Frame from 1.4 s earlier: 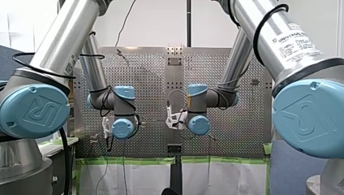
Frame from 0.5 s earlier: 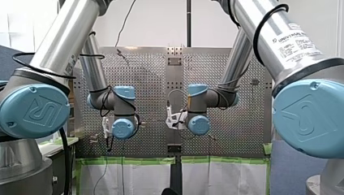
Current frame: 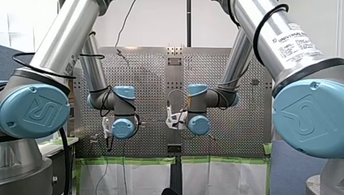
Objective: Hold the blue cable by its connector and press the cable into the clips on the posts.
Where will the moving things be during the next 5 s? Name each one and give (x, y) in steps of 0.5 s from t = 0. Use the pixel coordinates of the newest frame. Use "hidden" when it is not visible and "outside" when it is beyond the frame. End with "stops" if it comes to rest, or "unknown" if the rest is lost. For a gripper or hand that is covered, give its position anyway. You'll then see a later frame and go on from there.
blue cable: (134, 135) (134, 135) (134, 135) (134, 135) (134, 135) (134, 135) (134, 135) (135, 134) (136, 132) (135, 133) (131, 129)
robot's left gripper: (135, 119) (135, 119) (135, 119) (135, 119) (135, 119) (135, 119) (135, 119) (136, 113) (139, 103) (137, 99) (132, 94)
robot's right gripper: (183, 116) (183, 116) (183, 116) (183, 116) (183, 116) (183, 116) (183, 115) (182, 117) (183, 126) (186, 135) (180, 119)

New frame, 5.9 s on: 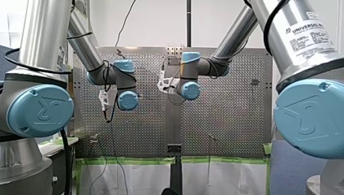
blue cable: (124, 120) (120, 114) (121, 111) (120, 106) (116, 100) (112, 97) (111, 98) (110, 99) (110, 100) stops
robot's left gripper: (127, 91) (125, 85) (125, 81) (120, 76) (115, 63) (108, 56) (105, 58) (102, 54) (102, 56) (101, 58) (101, 59)
robot's right gripper: (172, 83) (171, 62) (172, 58) (169, 62) (167, 55) (164, 52) (162, 50) (158, 50) (161, 52) (164, 56) (169, 60)

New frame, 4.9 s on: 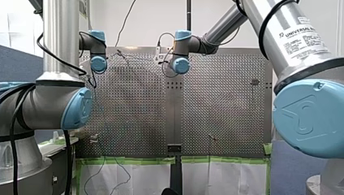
blue cable: (110, 102) (110, 102) (110, 102) (109, 102) (111, 102) (113, 102) (114, 102) (115, 102) (116, 101) (118, 100) (121, 100)
robot's left gripper: (101, 59) (99, 58) (101, 59) (101, 54) (104, 55) (105, 54) (104, 54) (106, 55) (102, 57) (107, 56) (117, 54)
robot's right gripper: (168, 59) (174, 61) (176, 63) (180, 64) (179, 61) (178, 59) (177, 59) (177, 59) (176, 60) (173, 60) (170, 60)

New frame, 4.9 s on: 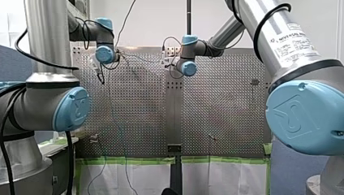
blue cable: (120, 100) (124, 101) (130, 104) (133, 106) (136, 108) (141, 110) (148, 112) (156, 116) (160, 119) stops
robot's left gripper: (115, 56) (120, 53) (124, 60) (130, 62) (135, 61) (139, 52) (147, 52) (139, 52) (122, 50) (105, 47) (103, 47)

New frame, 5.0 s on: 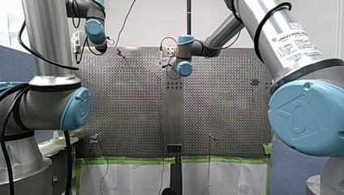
robot's left gripper: (103, 47) (109, 52) (113, 51) stops

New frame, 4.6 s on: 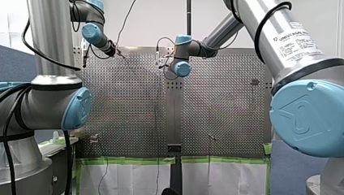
robot's left gripper: (113, 51) (112, 49) (113, 51) (116, 57) (118, 63) (124, 74) (128, 75) (130, 81) (133, 88) (137, 88) (141, 88)

